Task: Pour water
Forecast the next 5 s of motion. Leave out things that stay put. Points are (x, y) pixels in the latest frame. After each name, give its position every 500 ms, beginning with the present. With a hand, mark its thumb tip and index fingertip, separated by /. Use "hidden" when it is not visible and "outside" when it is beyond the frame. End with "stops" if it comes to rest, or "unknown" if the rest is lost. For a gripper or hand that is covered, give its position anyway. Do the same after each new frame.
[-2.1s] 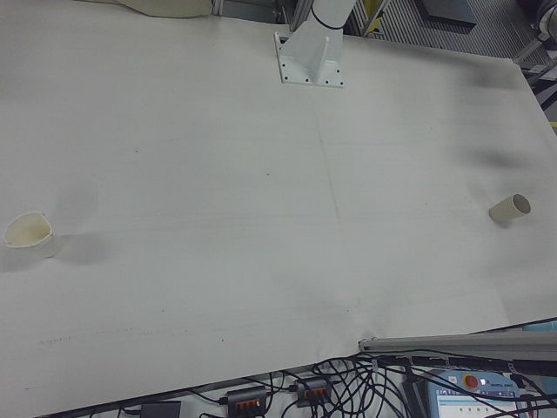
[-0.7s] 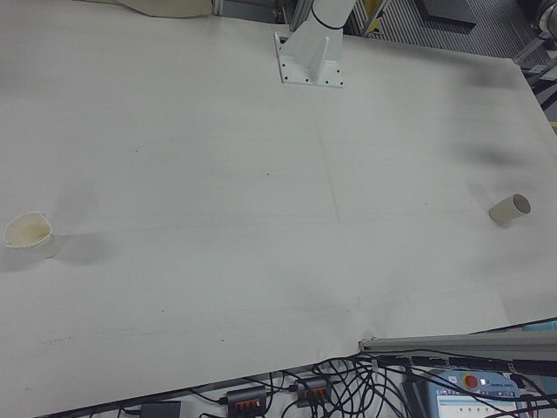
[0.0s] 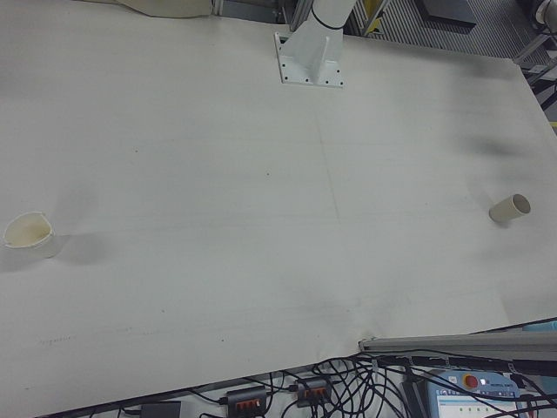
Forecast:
left robot hand: outside outside outside outside outside (179, 179)/(171, 215) (182, 176)/(173, 216) (183, 175)/(172, 217) (181, 175)/(169, 219) (176, 173)/(160, 221) (171, 168)/(151, 218)
right robot hand: outside outside outside outside outside (520, 175)/(554, 232) (513, 176)/(547, 234) (508, 179)/(541, 236) (505, 183)/(536, 238) (501, 186)/(531, 238) (496, 188)/(522, 232)

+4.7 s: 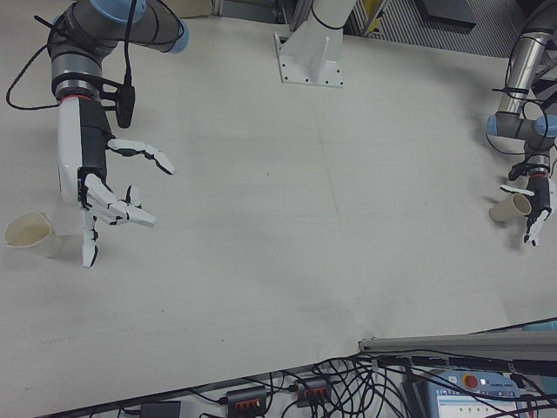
beige cylindrical cup: (509, 208) (508, 208) (507, 207) (506, 207) (505, 207) (504, 204) (501, 196) (490, 192) (481, 188) (478, 188) (476, 188)
left robot hand: (173, 172)/(155, 222) (169, 166)/(148, 216) (165, 160)/(142, 211) (151, 148)/(112, 204) (137, 135)/(82, 198) (103, 135)/(47, 199) (32, 160)/(0, 218) outside outside outside outside
right robot hand: (500, 186)/(530, 238) (494, 188)/(519, 229) (488, 190)/(507, 221) (489, 193)/(508, 219) (490, 196)/(509, 216) (490, 195)/(508, 211) (490, 185)/(507, 201) (479, 182)/(495, 197) (470, 178)/(485, 193) (467, 178)/(483, 193) (465, 178)/(480, 193)

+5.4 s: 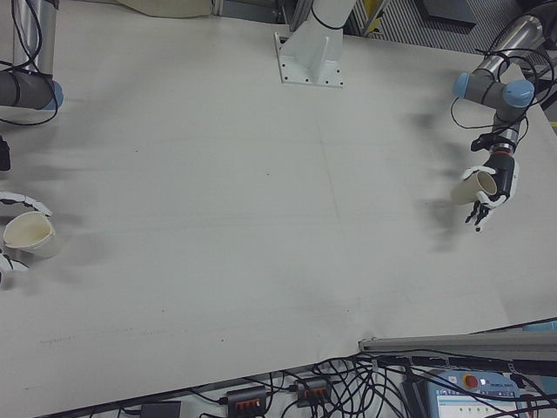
white plastic measuring cup: (32, 235) (47, 230) (62, 224) (77, 218) (101, 203) (124, 188) (171, 157) (231, 118) (267, 116) (292, 134) (317, 152)
beige cylindrical cup: (473, 188) (473, 188) (472, 188) (469, 188) (445, 190) (421, 192) (383, 186) (337, 177) (322, 174) stops
left robot hand: (50, 214)/(27, 268) (66, 217)/(50, 263) (81, 219)/(74, 258) (97, 220)/(98, 252) (122, 204)/(125, 243) (147, 189)/(153, 234) (189, 161)/(209, 206) (238, 128)/(279, 168) (270, 125)/(312, 162) (294, 138)/(328, 172) (319, 152)/(344, 182)
right robot hand: (462, 178)/(478, 193) (461, 178)/(477, 193) (460, 178)/(477, 193) (457, 179)/(473, 193) (433, 180)/(447, 195) (409, 181)/(420, 196) (370, 174)/(378, 189) (324, 163)/(328, 177) (310, 160)/(312, 174) stops

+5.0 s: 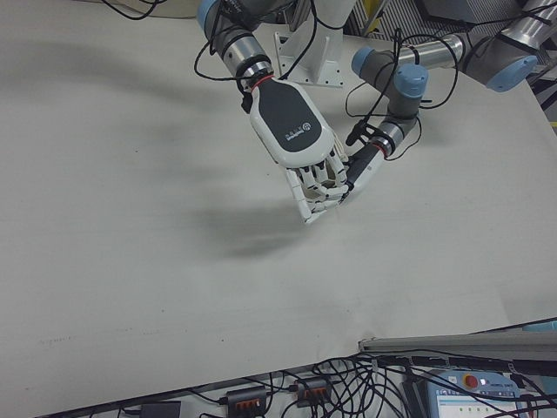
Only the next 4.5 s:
white plastic measuring cup: (317, 152) (274, 132) (231, 111) hidden hidden hidden hidden hidden hidden hidden
beige cylindrical cup: (325, 177) (353, 170) (382, 163) (417, 180) (453, 197) (488, 214) (500, 214) (509, 213) stops
left robot hand: (319, 152)/(344, 182) (278, 137)/(307, 179) (237, 123)/(270, 176) (162, 147)/(183, 201) (87, 172)/(96, 225) (12, 197)/(10, 250) outside outside outside outside
right robot hand: (312, 163)/(314, 178) (341, 156)/(347, 170) (370, 149)/(379, 162) (405, 167)/(415, 181) (439, 185)/(451, 199) (474, 203)/(487, 218) (486, 203)/(500, 219) (496, 202)/(510, 217) (497, 199)/(510, 219) (496, 195)/(509, 221)

